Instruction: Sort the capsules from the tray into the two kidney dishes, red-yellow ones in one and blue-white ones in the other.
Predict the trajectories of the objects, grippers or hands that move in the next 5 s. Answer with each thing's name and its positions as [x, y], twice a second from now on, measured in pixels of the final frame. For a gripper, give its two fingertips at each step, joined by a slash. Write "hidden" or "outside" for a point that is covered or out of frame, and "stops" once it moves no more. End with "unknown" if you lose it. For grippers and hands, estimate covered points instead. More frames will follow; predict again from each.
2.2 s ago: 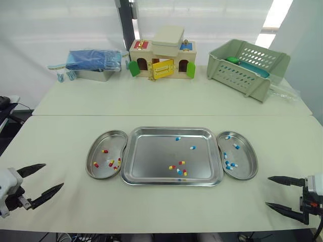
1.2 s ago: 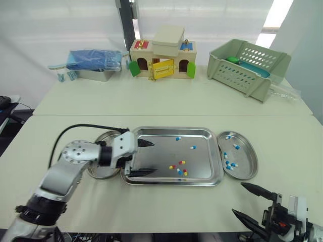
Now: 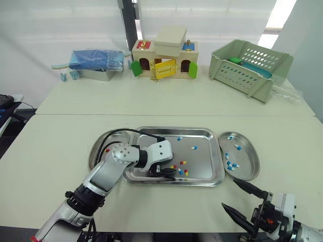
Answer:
red-yellow capsule: [173, 167] [173, 167] [171, 167] [152, 162] [121, 157] [105, 162] [98, 164] stops
left gripper: [174, 155]/[177, 170] [175, 160]/[177, 169] [173, 165]/[173, 167] [153, 159]/[153, 162] [122, 152]/[125, 158] [106, 146]/[117, 161] [85, 143]/[100, 160] [61, 143]/[79, 156] [41, 153]/[60, 167] [41, 157]/[61, 170] [85, 160]/[101, 180]
right gripper: [233, 179]/[222, 203] [232, 181]/[220, 204] [230, 182]/[219, 207] [224, 187]/[218, 217] [218, 188]/[217, 223] [220, 184]/[217, 216] [238, 170]/[233, 197] [268, 151]/[258, 171] [285, 151]/[273, 167] [284, 150]/[273, 166] [278, 146]/[268, 162]

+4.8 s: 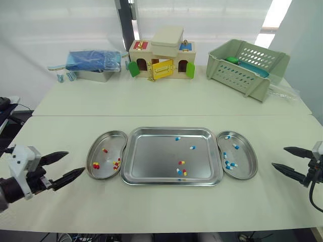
blue-white capsule: [180, 171] [180, 171] [180, 171] [180, 171] [180, 171] [181, 169] [182, 167] [184, 164] [225, 161] [235, 161] [238, 161]
left gripper: [69, 152]/[85, 168] [110, 172]/[125, 198] [126, 183]/[142, 212] [126, 185]/[142, 214] [125, 184]/[141, 212] [126, 184]/[142, 212] [127, 184]/[143, 212] [128, 184]/[145, 212] [142, 187]/[154, 222] [146, 186]/[157, 222] [143, 183]/[155, 217]
right gripper: [283, 148]/[272, 163] [270, 142]/[262, 162] [230, 144]/[224, 165] [192, 150]/[186, 170] [181, 158]/[178, 172] [181, 160]/[179, 170] [183, 161]/[181, 168] [184, 161]/[184, 165] [227, 159]/[225, 163] [240, 157]/[237, 167] [260, 150]/[252, 165]

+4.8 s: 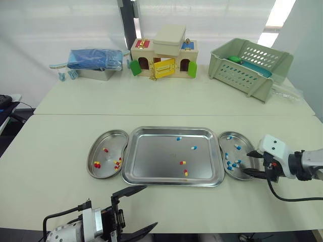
blue-white capsule: [179, 139] [179, 139] [179, 139] [177, 139] [177, 139] [177, 139] [176, 139] [175, 140] [179, 142] [230, 149] [243, 153]
left gripper: [148, 186]/[158, 222] [136, 179]/[150, 210] [116, 191]/[133, 219] [116, 185]/[135, 212] [119, 181]/[138, 207] [122, 177]/[141, 202] [123, 176]/[143, 200] [124, 174]/[145, 198] [128, 173]/[147, 199] [142, 181]/[154, 213] [132, 181]/[143, 212]
right gripper: [246, 155]/[241, 170] [280, 143]/[269, 159] [293, 140]/[282, 154] [283, 139]/[274, 155] [239, 135]/[232, 153] [195, 132]/[190, 151] [176, 133]/[173, 148] [175, 138]/[173, 145] [180, 140]/[179, 143] [230, 147]/[229, 150] [256, 147]/[252, 158]

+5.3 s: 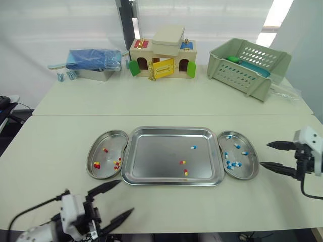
red-yellow capsule: [182, 163] [182, 163] [182, 163] [182, 163] [182, 163] [182, 163] [182, 163] [182, 162] [182, 160] [181, 159] [153, 158]
left gripper: [122, 180]/[134, 208] [37, 159]/[57, 175] [34, 153]/[52, 171] [84, 149]/[94, 171] [156, 139]/[158, 164] [178, 146]/[180, 168] [182, 147]/[184, 169] [183, 150]/[184, 168] [183, 157]/[183, 163] [181, 158]/[181, 161] [150, 151]/[154, 157]
right gripper: [266, 145]/[259, 163] [282, 155]/[277, 175] [279, 160]/[275, 181] [257, 174]/[253, 201] [233, 182]/[224, 212] [231, 183]/[219, 209] [230, 182]/[217, 206] [230, 181]/[216, 205] [229, 182]/[216, 206] [228, 183]/[215, 207] [225, 181]/[215, 207]

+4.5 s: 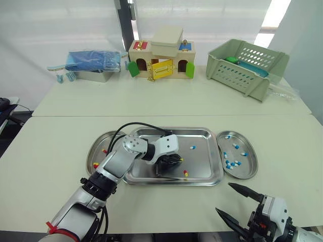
red-yellow capsule: [181, 159] [153, 158] [126, 157] [109, 156] [110, 156] [110, 156] [110, 156] hidden hidden hidden hidden
left gripper: [181, 158]/[181, 161] [150, 151]/[154, 157] [119, 143]/[128, 153] [94, 139]/[107, 151] [71, 141]/[90, 153] [20, 153]/[45, 160] [29, 152]/[53, 161] [92, 135]/[107, 152] [161, 144]/[163, 170] [183, 151]/[177, 175] [194, 155]/[186, 175]
right gripper: [228, 183]/[215, 207] [225, 181]/[215, 207] [223, 180]/[216, 207] [225, 176]/[219, 203] [241, 167]/[234, 190] [283, 150]/[271, 165] [282, 152]/[270, 168] [252, 171]/[245, 196] [232, 178]/[225, 206] [228, 181]/[219, 207] [226, 183]/[216, 208]

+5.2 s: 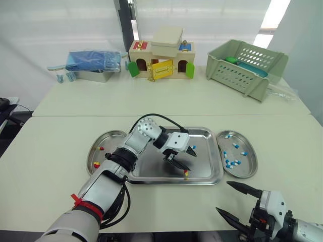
red-yellow capsule: [186, 172] [186, 172] [188, 171] [187, 166] [150, 143] [121, 143] [112, 149] [118, 154] [121, 154] stops
left gripper: [196, 156]/[191, 170] [193, 163]/[186, 178] [189, 169]/[187, 172] [188, 165]/[186, 168] [149, 142]/[149, 144] [122, 142]/[121, 145] [110, 144]/[113, 148] [106, 141]/[118, 152] [79, 138]/[97, 152] [41, 143]/[63, 155] [57, 144]/[76, 157]
right gripper: [226, 181]/[216, 207] [227, 180]/[215, 205] [225, 177]/[213, 202] [223, 179]/[211, 205] [219, 182]/[215, 212] [217, 178]/[214, 208] [217, 175]/[213, 205] [217, 175]/[213, 204] [245, 161]/[238, 185] [283, 147]/[272, 163] [285, 146]/[275, 163]

